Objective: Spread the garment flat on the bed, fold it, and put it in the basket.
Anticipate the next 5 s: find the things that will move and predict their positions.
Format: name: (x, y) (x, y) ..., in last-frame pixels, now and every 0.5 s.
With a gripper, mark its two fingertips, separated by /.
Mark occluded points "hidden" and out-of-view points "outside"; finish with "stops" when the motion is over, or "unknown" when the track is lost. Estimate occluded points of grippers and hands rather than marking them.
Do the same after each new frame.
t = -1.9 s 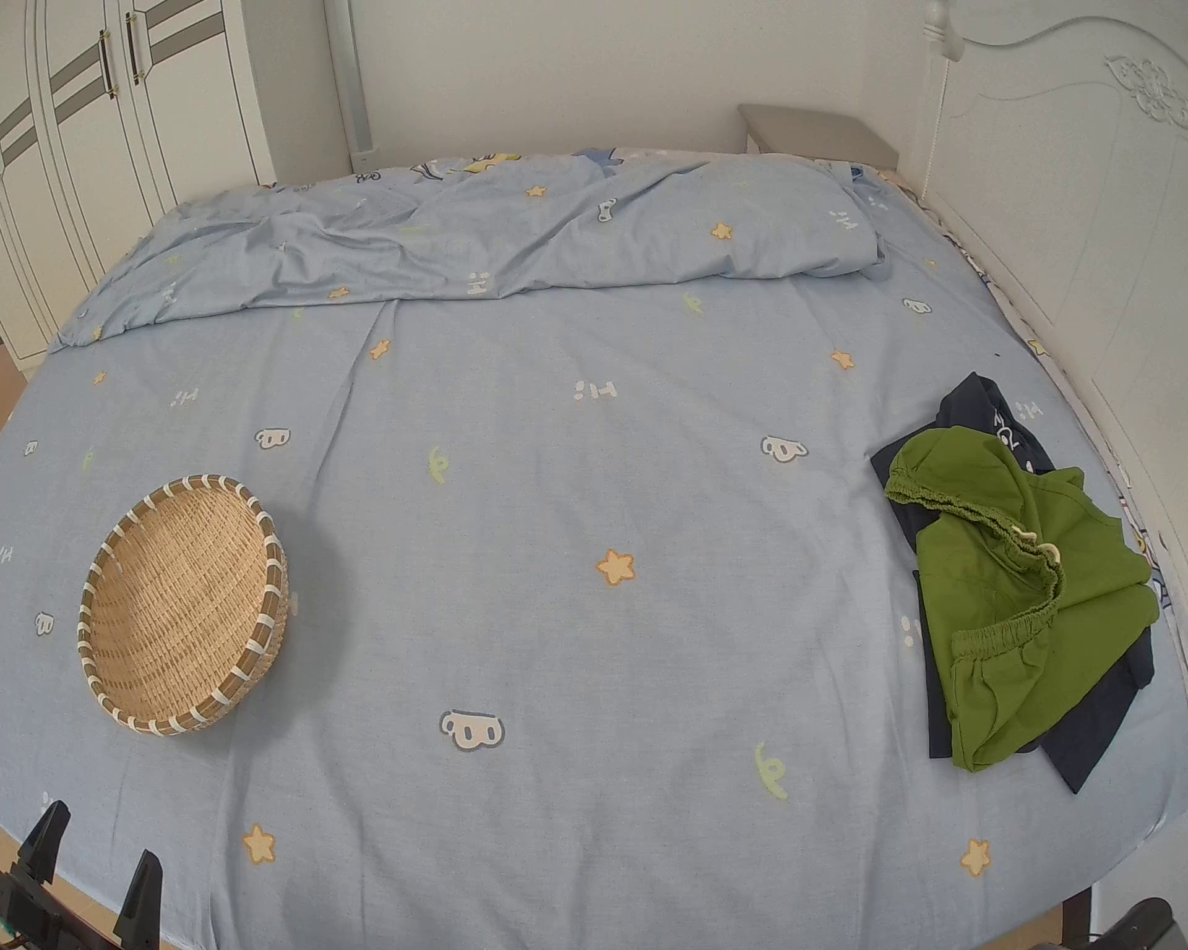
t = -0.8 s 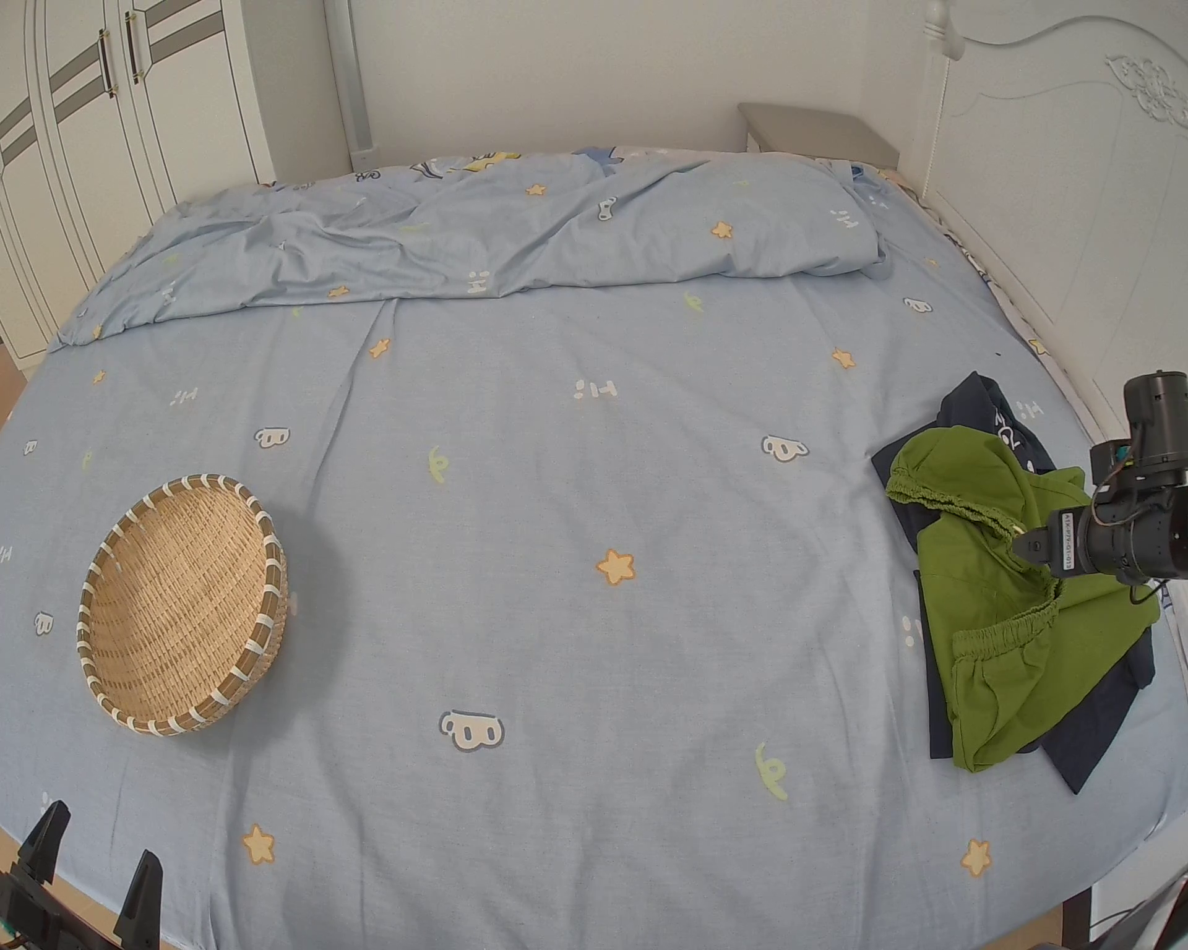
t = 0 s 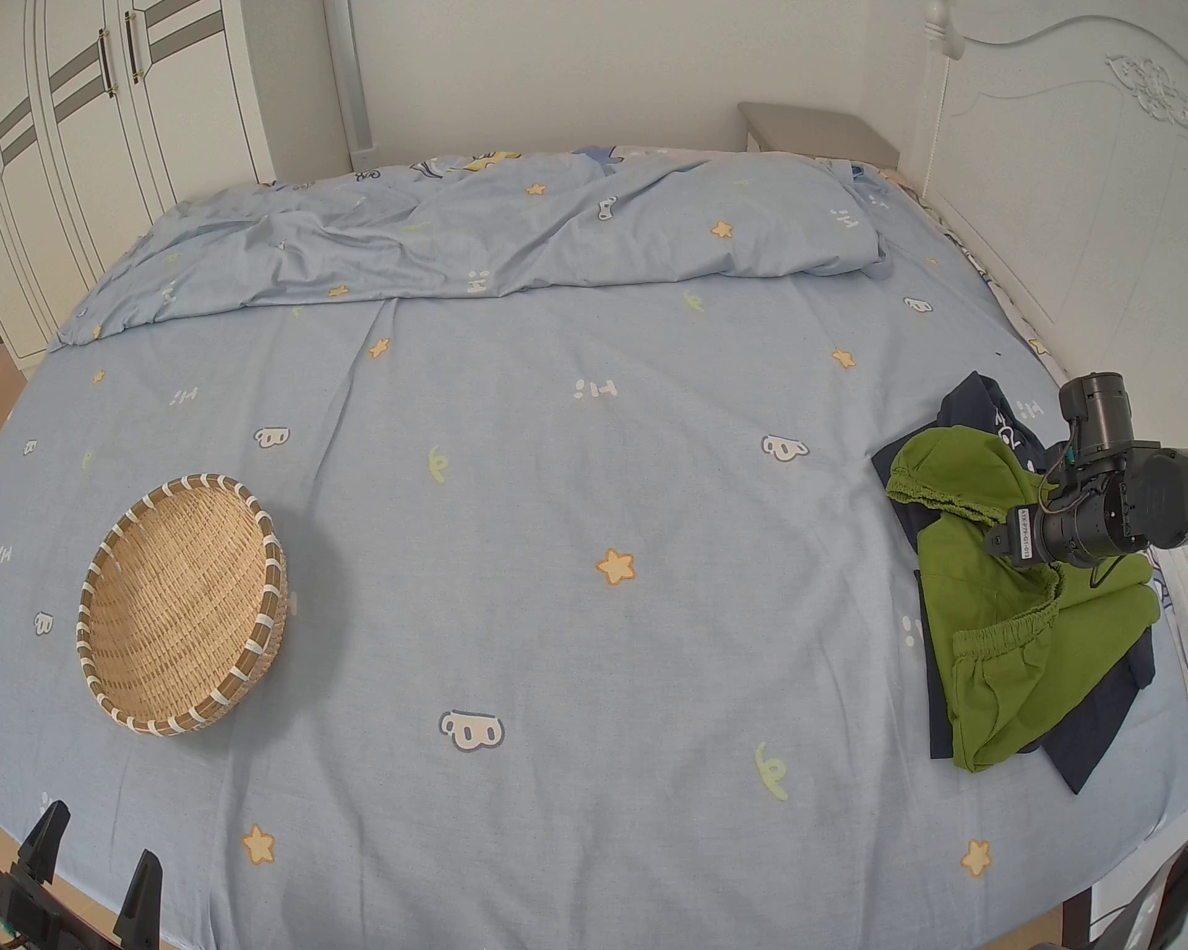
green drawstring shorts: (1017, 586) (1021, 586) (1017, 583) (995, 576) (940, 589) (836, 632) (798, 668) (816, 665) (823, 657) (755, 625) (597, 585)
robot's right gripper: (983, 546)/(1058, 532) (1011, 541)/(1020, 539) (1003, 510)/(1011, 510) (942, 418)/(951, 422) (819, 416)/(831, 422) (601, 466)/(616, 469) (619, 765)/(633, 763) (768, 817)/(782, 811) (740, 783)/(755, 779) (512, 470)/(526, 475) (379, 355)/(393, 363)

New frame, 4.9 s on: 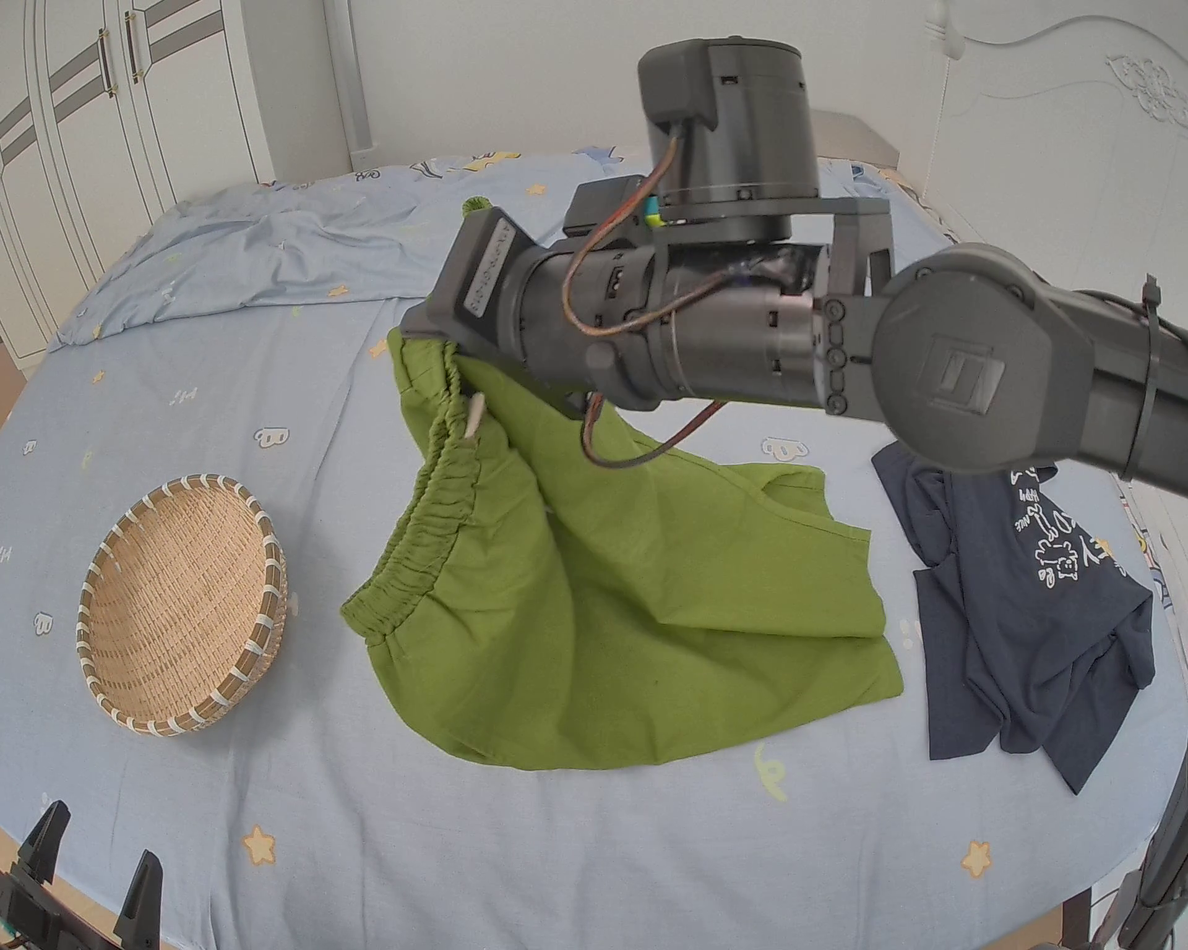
green drawstring shorts: (600, 581) (589, 600) (584, 614) stops
robot's left gripper: (59, 798)/(145, 849) (60, 798)/(145, 849) (60, 798)/(145, 849) (60, 798)/(145, 849) (60, 798)/(145, 850) (11, 759)/(82, 813) (80, 661)/(120, 698) (282, 607)/(341, 632) (350, 686)/(396, 720) (332, 662)/(375, 687) (324, 653)/(367, 672)
robot's right gripper: (397, 326)/(411, 334) (379, 427)/(413, 441) (332, 431)/(454, 472) (554, 395)/(653, 457) (823, 448)/(872, 511) (879, 486)/(916, 545) (871, 507)/(910, 562) (861, 554)/(908, 589) (862, 598)/(913, 608) (864, 607)/(915, 614) (862, 608)/(914, 615)

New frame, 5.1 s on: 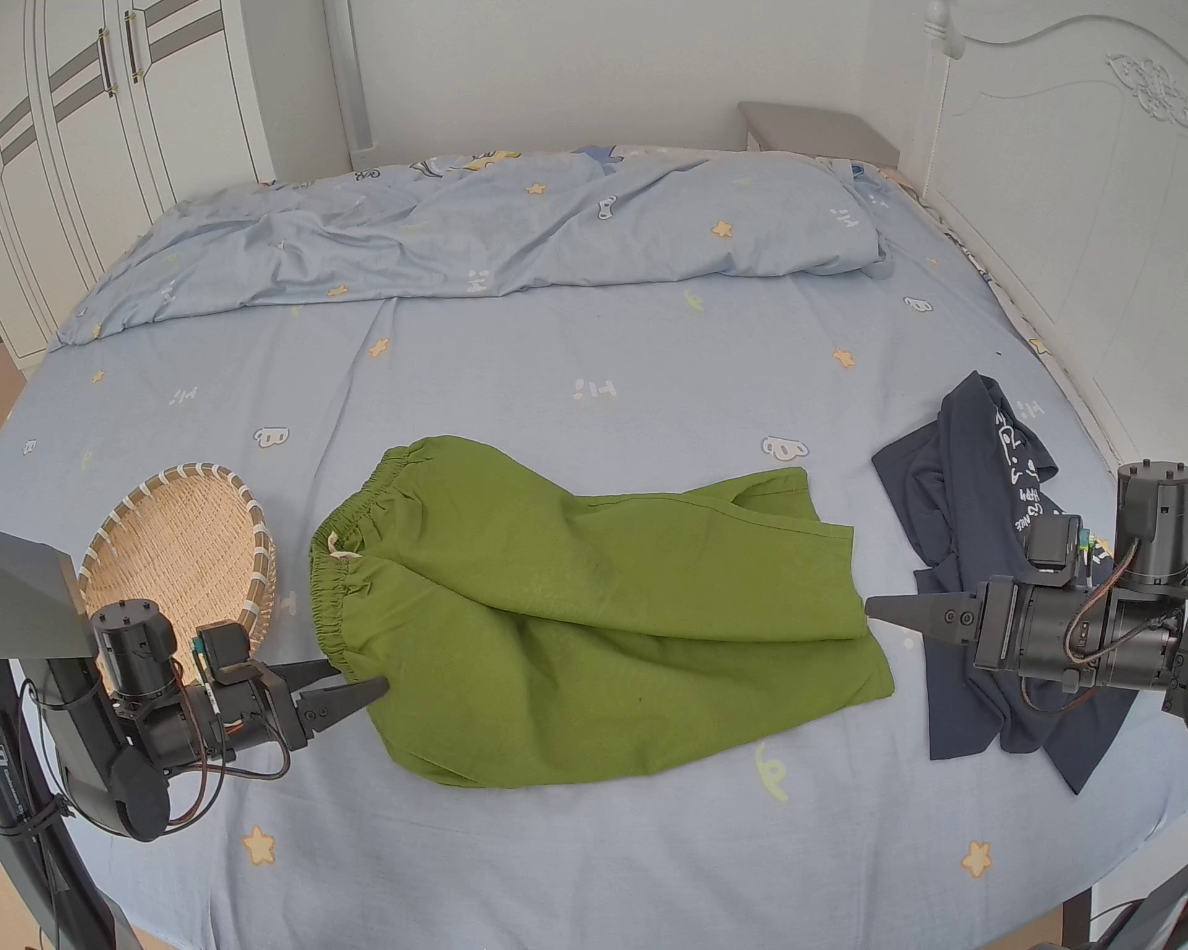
green drawstring shorts: (585, 616) (585, 616) (583, 615) (573, 615) (561, 638) (553, 651) (553, 652) (553, 655) (553, 655) (561, 654) (571, 652)
robot's left gripper: (333, 656)/(377, 676) (358, 661)/(401, 682) (362, 665)/(400, 687) (360, 685)/(365, 688) (342, 739)/(347, 742) (336, 752)/(341, 755) (327, 745)/(348, 755) (308, 737)/(356, 757) (292, 743)/(339, 756) (298, 750)/(345, 761) (341, 772)/(390, 793)
robot's right gripper: (862, 609)/(914, 616) (862, 609)/(914, 616) (861, 610)/(914, 617) (861, 612)/(914, 618) (867, 680)/(921, 680) (857, 707)/(903, 711) (832, 710)/(879, 716) (813, 689)/(857, 696) (812, 699)/(835, 703) (857, 686)/(861, 687) (879, 663)/(883, 664)

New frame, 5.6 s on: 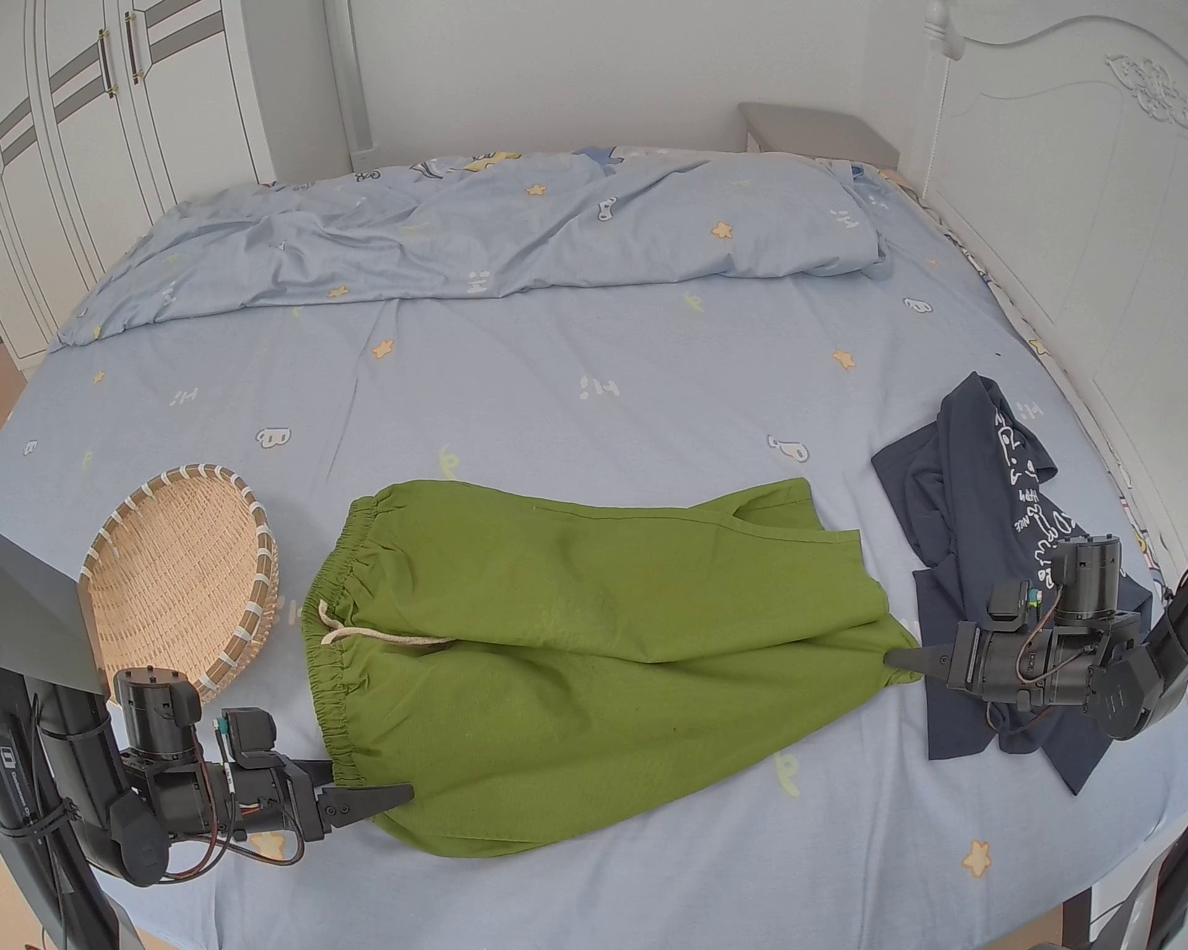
green drawstring shorts: (583, 649) (583, 649) (583, 651) (582, 656) (588, 682) (595, 723) (593, 748) (591, 756) stops
robot's left gripper: (357, 771)/(403, 795) (357, 787)/(391, 813) (358, 790)/(381, 811) (360, 803)/(363, 805) (322, 833)/(324, 833) (297, 853)/(300, 853) (277, 858)/(281, 859) (279, 882)/(283, 883) (268, 884)/(285, 887) (250, 872)/(297, 879) (214, 772)/(258, 780)
robot's right gripper: (884, 658)/(887, 659) (884, 658)/(887, 660) (884, 659)/(887, 660) (882, 661)/(886, 663) (883, 721)/(887, 722) (895, 834)/(898, 833) (902, 842)/(906, 842) (895, 854)/(899, 853) (887, 865)/(897, 862) (884, 842)/(929, 828) (929, 766)/(979, 749)

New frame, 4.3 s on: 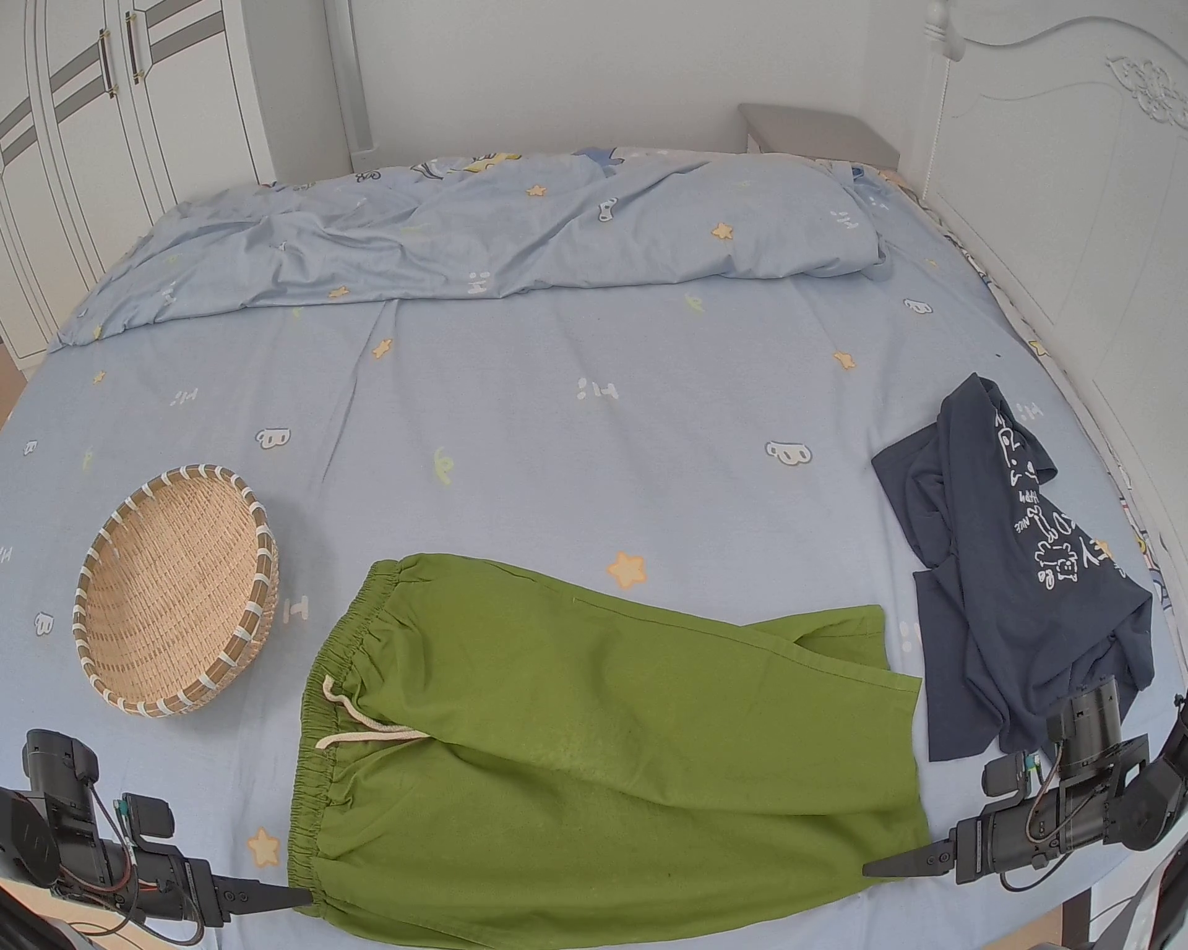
robot's left gripper: (256, 881)/(302, 889) (234, 836)/(279, 841) (202, 613)/(249, 602) (295, 522)/(362, 491) (358, 564)/(419, 527) (361, 579)/(421, 544) (389, 568)/(395, 565) (376, 561)/(383, 557) (369, 550)/(376, 546) stops
robot's right gripper: (866, 870)/(909, 857) (918, 793)/(969, 776) (934, 649)/(984, 637) (913, 582)/(965, 575) (899, 601)/(951, 593) (892, 609)/(947, 599) (894, 609)/(948, 600) (900, 641)/(955, 634) (883, 687)/(939, 681) (858, 683)/(915, 676) (876, 689)/(880, 688)

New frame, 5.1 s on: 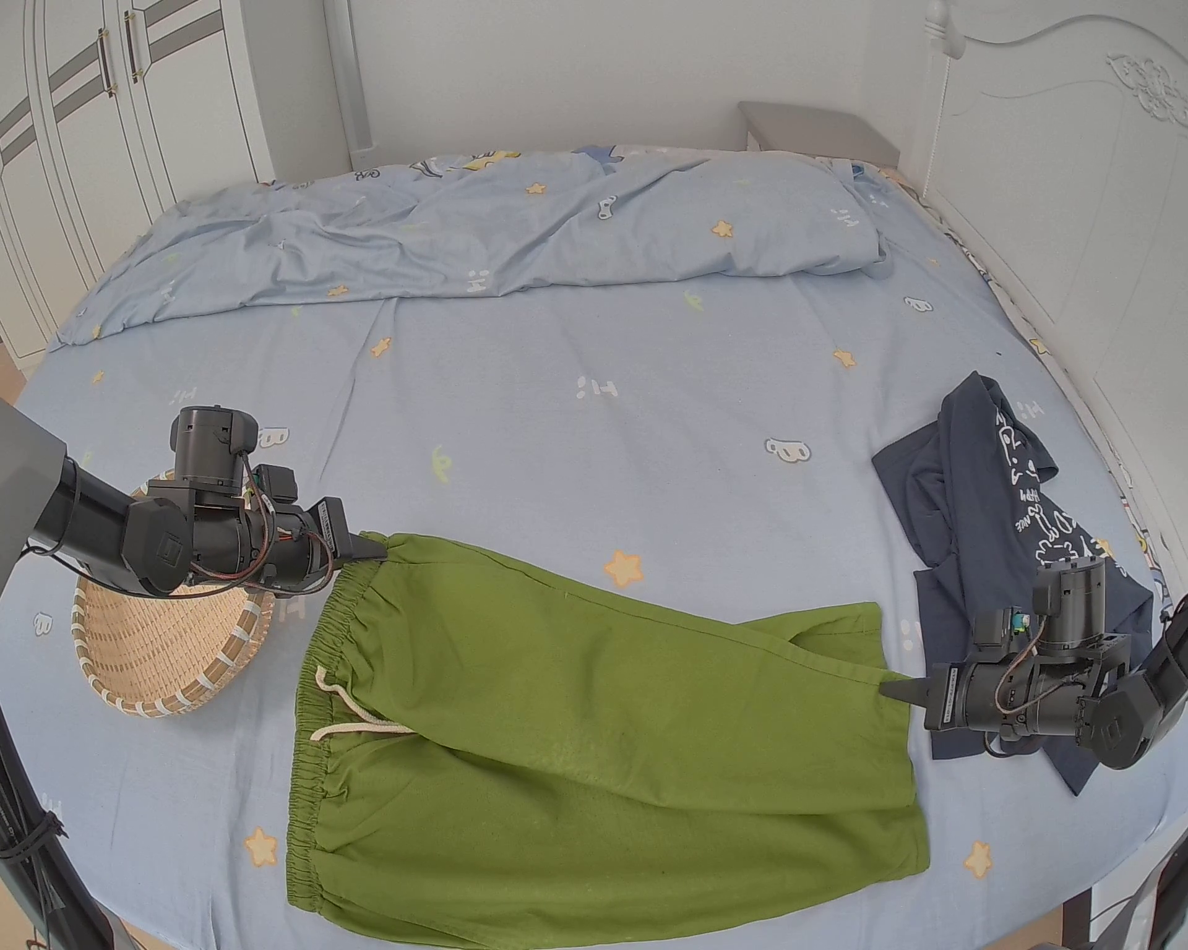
green drawstring shorts: (588, 755) (600, 725) (609, 698) (610, 678) (610, 659) (610, 649) (607, 672) stops
robot's left gripper: (371, 549)/(377, 546) (359, 530)/(365, 526) (333, 496)/(339, 492) (312, 448)/(318, 443) (311, 448)/(317, 445) (315, 459)/(321, 456) (300, 467)/(352, 435) (305, 474)/(359, 441) (292, 628)/(345, 594) (275, 804)/(327, 794) (305, 815)/(348, 805)
robot's right gripper: (876, 688)/(880, 688) (875, 606)/(880, 605) (867, 431)/(872, 432) (836, 361)/(842, 362) (824, 340)/(830, 341) (816, 348)/(821, 349) (770, 374)/(833, 385) (801, 438)/(862, 455) (847, 631)/(903, 638) (868, 757)/(920, 746) (870, 758)/(921, 745)

